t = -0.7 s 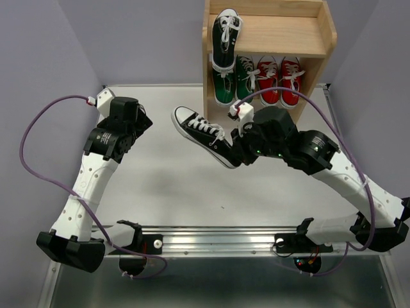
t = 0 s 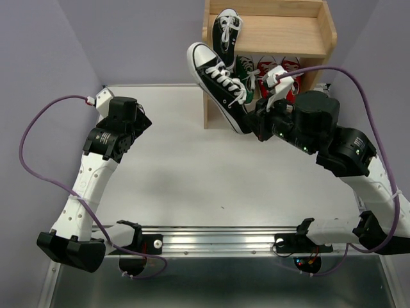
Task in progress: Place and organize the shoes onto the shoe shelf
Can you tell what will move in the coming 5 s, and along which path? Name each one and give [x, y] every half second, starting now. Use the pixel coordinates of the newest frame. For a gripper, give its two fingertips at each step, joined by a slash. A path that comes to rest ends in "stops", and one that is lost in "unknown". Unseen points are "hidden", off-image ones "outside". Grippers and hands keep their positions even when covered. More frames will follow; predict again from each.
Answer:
black sneaker with white laces: [221, 88] [276, 36] [261, 23] [269, 23] [270, 26] [265, 28] [264, 29] [259, 32] [259, 32] [257, 34] [256, 37]
robot's right gripper: [243, 114]/[243, 114] [278, 61]/[278, 61] [259, 50]/[260, 50] [271, 48]/[271, 48] [268, 46]/[269, 46] [262, 48]/[263, 48] [260, 49]/[261, 50] [260, 53]/[261, 53] [260, 53]/[261, 53] [258, 39]/[265, 40] [249, 37]/[275, 40]

